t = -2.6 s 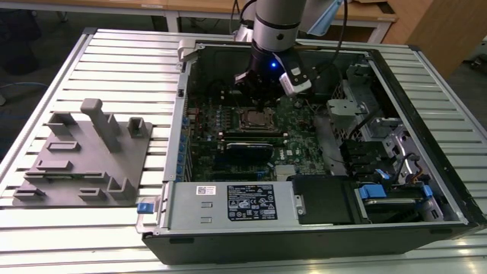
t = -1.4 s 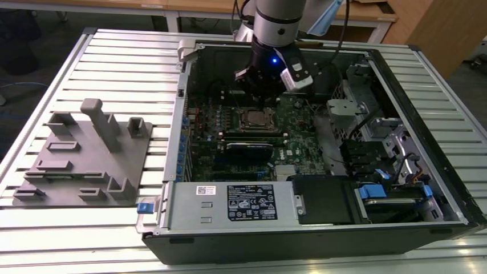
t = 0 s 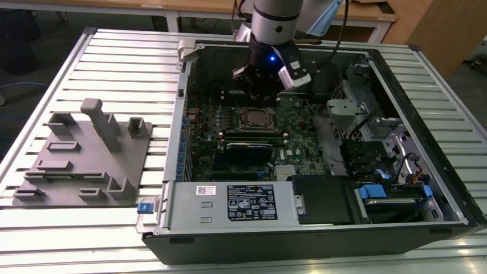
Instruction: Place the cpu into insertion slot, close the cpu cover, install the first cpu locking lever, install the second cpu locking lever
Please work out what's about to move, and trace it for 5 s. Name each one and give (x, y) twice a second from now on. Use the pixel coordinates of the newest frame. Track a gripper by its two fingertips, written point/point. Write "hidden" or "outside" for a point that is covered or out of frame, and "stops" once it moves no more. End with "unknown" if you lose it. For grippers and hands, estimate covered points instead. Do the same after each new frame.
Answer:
gripper: (258, 110)/(258, 110) (256, 110)/(256, 110) (255, 110)/(255, 110) (254, 110)/(254, 110) (253, 110)/(253, 110) (251, 110)/(251, 110) (251, 110)/(251, 110) (251, 110)/(251, 110) (249, 110)/(249, 110) (249, 110)/(249, 110) (244, 110)/(244, 110)

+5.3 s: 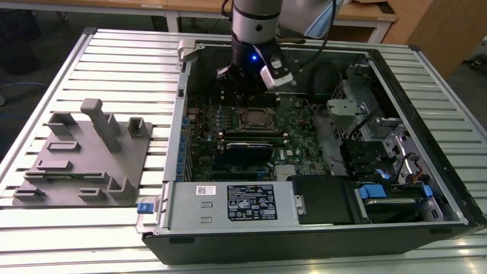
gripper: (244, 109)/(244, 109) (244, 109)/(244, 109) (244, 109)/(244, 109) (244, 109)/(244, 109) (242, 110)/(242, 110) (237, 110)/(237, 110) (233, 110)/(233, 110) (231, 109)/(231, 109) (230, 107)/(230, 107) (227, 102)/(227, 102) (226, 99)/(226, 99)

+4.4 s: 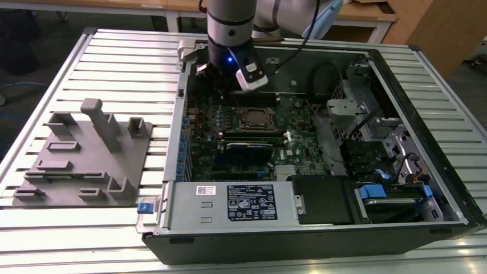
metal cpu locking lever: (235, 97) (235, 97) (235, 97) (235, 97) (235, 97) (235, 97) (236, 97) (236, 97) (237, 97) (241, 96) (249, 99)
gripper: (227, 103)/(227, 103) (226, 99)/(226, 99) (226, 98)/(226, 98) (226, 98)/(226, 98) (225, 98)/(225, 98) (225, 97)/(225, 97) (225, 95)/(225, 95) (226, 95)/(226, 95) (231, 95)/(231, 95) (237, 96)/(237, 96) (240, 96)/(240, 96)

